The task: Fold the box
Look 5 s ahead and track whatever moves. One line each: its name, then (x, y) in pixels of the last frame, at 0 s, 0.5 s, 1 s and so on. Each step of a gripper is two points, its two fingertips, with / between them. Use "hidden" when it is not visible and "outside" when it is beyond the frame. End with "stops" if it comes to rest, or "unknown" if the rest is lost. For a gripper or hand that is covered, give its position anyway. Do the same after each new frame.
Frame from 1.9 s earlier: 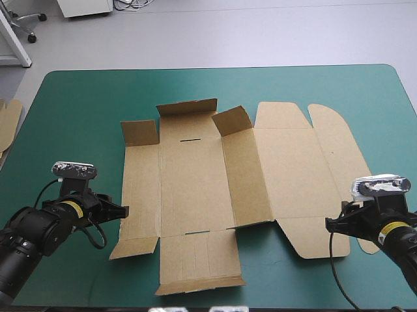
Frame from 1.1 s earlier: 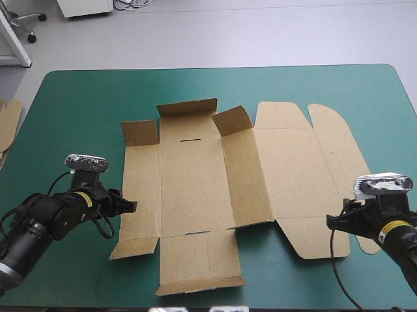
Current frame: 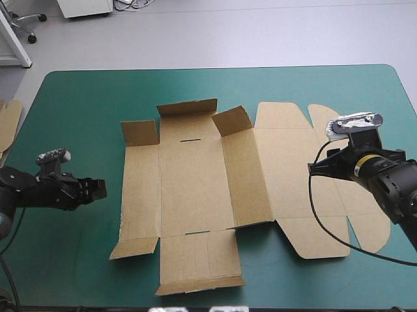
brown cardboard box: (242, 189) (242, 189) (246, 186) (254, 182) (256, 181) (256, 181) (261, 178) (267, 175) (268, 174) (282, 172) (298, 170)
left gripper: (101, 194)/(103, 196) (125, 211)/(125, 214) (133, 205)/(134, 209) (152, 183)/(153, 187) (144, 179)/(144, 183) (134, 203)/(134, 206) (151, 200)/(151, 204) (174, 176)/(175, 180) (144, 179)/(145, 182) (160, 175)/(159, 179) (190, 168)/(186, 174)

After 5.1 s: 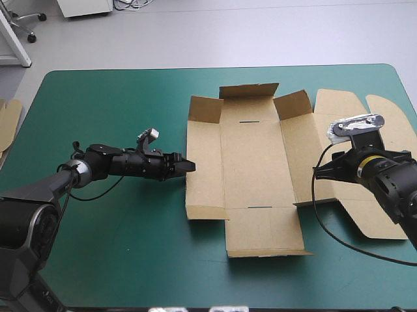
brown cardboard box: (301, 170) (310, 168) (315, 167) (313, 167) (309, 169) (302, 175) (295, 181) (251, 178) (220, 161) (226, 166) (232, 175)
left gripper: (195, 166)/(190, 173) (222, 160)/(215, 166) (235, 156)/(226, 161) (229, 155)/(218, 158) (221, 153)/(210, 154) (211, 150)/(200, 148) (201, 147)/(190, 142) (188, 108)/(184, 100) (194, 89)/(193, 82) (209, 99)/(208, 91) (212, 109)/(211, 102)
right gripper: (337, 158)/(341, 157) (338, 158)/(342, 158) (339, 156)/(344, 156) (341, 150)/(345, 150) (342, 146)/(347, 146) (342, 146)/(347, 145) (342, 145)/(347, 144) (342, 137)/(346, 136) (354, 124)/(359, 124) (375, 121)/(379, 121) (367, 110)/(369, 113)

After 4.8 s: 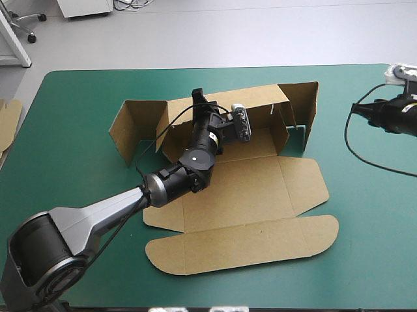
brown cardboard box: (231, 174) (235, 176) (243, 180) (241, 182) stops
left gripper: (211, 110)/(210, 103) (213, 107)/(212, 100) (220, 109)/(219, 102) (223, 111)/(223, 104) stops
right gripper: (371, 122)/(373, 124) (362, 95)/(363, 98) (346, 87)/(347, 91) (338, 89)/(339, 93) (330, 92)/(331, 96) (323, 96)/(323, 100) (318, 101)/(318, 106) (312, 109)/(313, 114) (339, 112)/(340, 116) (376, 110)/(378, 114) (353, 95)/(354, 99)

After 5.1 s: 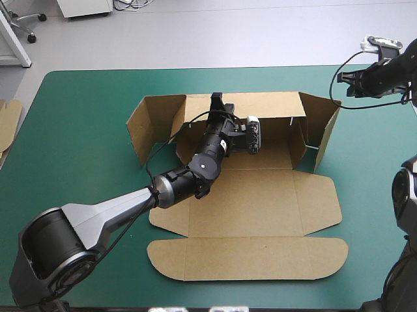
brown cardboard box: (240, 183) (239, 184) (239, 184) (238, 184) (238, 184) (238, 184) (238, 184) (237, 184) (235, 183) (244, 183) (254, 190)
left gripper: (225, 112)/(225, 105) (225, 112)/(225, 105) (225, 112)/(225, 105) (225, 112)/(225, 105) (225, 112)/(225, 105) (225, 112)/(225, 105) (225, 112)/(225, 105) (225, 111)/(225, 104) (224, 111)/(225, 102) (237, 126)/(240, 101) (213, 120)/(224, 88)
right gripper: (347, 92)/(349, 96) (332, 107)/(333, 111) (317, 122)/(318, 126) (307, 134)/(308, 138) (301, 139)/(302, 143) (289, 139)/(290, 143) (286, 138)/(287, 143) (280, 135)/(287, 141) (280, 137)/(292, 139) (288, 133)/(302, 133) (303, 133)/(322, 134)

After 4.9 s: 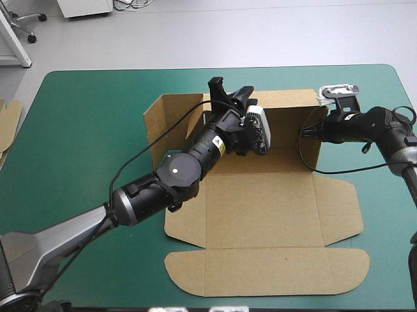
brown cardboard box: (254, 190) (255, 192) (253, 192) (254, 192) (257, 190) (259, 185) (258, 176) (258, 175) (258, 175) (258, 175) (253, 163)
left gripper: (243, 127)/(251, 88) (92, 94)/(114, 84) (44, 108)/(58, 110) (57, 131)/(62, 133) (62, 136)/(66, 137) (64, 137)/(67, 138) (64, 137)/(68, 138) (67, 137)/(70, 138) (69, 137)/(73, 138) stops
right gripper: (302, 133)/(322, 134) (303, 133)/(323, 134) (307, 122)/(323, 125) (306, 116)/(318, 123) (303, 115)/(314, 120) (300, 112)/(311, 114) (307, 108)/(320, 110) (298, 109)/(307, 109) (292, 107)/(300, 108) (292, 116)/(305, 115) (296, 105)/(312, 105)

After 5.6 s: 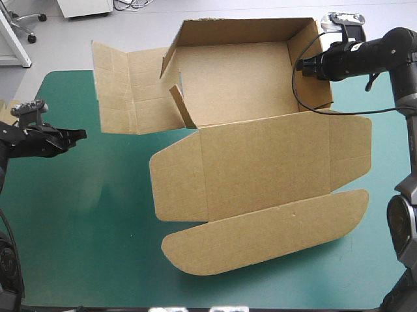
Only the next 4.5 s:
brown cardboard box: (244, 142) (248, 147) (251, 152) (255, 157) (252, 154) (251, 152) (249, 151) (248, 149) (248, 148) (251, 150)
left gripper: (74, 142)/(75, 146) (105, 128)/(106, 132) (136, 114)/(137, 118) (167, 99)/(168, 104) (173, 93)/(174, 99) (173, 90)/(173, 96) (172, 89)/(173, 95) (175, 88)/(175, 94) (181, 88)/(181, 93) (191, 97)/(191, 102)
right gripper: (304, 73)/(319, 77) (300, 79)/(314, 82) (296, 84)/(309, 87) (291, 89)/(305, 92) (291, 88)/(305, 91) (291, 87)/(305, 91) (291, 86)/(305, 90) (292, 86)/(305, 89) (293, 86)/(306, 90) (295, 88)/(308, 91)

